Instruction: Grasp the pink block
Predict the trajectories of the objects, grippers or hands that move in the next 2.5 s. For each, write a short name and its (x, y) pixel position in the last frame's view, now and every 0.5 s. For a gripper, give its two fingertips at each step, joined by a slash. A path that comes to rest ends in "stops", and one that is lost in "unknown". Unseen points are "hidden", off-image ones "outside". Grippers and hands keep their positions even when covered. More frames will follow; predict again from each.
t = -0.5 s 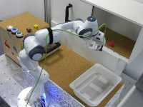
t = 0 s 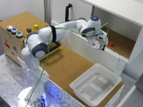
gripper: (102, 46)/(94, 43) (102, 46)/(94, 43) (102, 46)/(94, 43) (105, 45)/(97, 42) (110, 44)/(103, 40) (113, 44)/(106, 40)

